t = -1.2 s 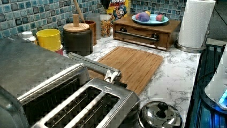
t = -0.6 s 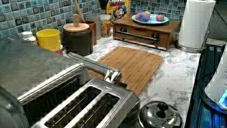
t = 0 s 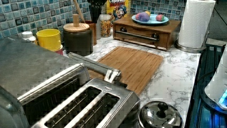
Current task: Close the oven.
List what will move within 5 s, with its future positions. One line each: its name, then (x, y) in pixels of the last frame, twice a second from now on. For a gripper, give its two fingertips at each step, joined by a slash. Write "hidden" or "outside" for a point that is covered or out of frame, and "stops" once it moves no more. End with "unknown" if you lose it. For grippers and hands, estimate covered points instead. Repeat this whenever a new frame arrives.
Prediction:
glass oven door with metal handle: (89, 70) (89, 70) (89, 70) (89, 70) (89, 70) (89, 70) (89, 70) (89, 70) (89, 70) (88, 69) (85, 65)
black robot gripper: (96, 23)/(94, 22) (102, 38)/(100, 37) (104, 48)/(102, 46) (99, 59)/(97, 58) (98, 64)/(96, 62) (97, 64)/(95, 63) (98, 67)/(96, 66) (99, 70)/(96, 69) (97, 72)/(95, 71) (95, 70)/(92, 69) (91, 65)/(88, 64)

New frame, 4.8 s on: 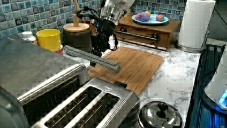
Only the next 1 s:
glass oven door with metal handle: (87, 66) (82, 63) (78, 59)
black robot gripper: (94, 66)/(91, 65) (86, 62)/(83, 61) (78, 58)/(75, 56)

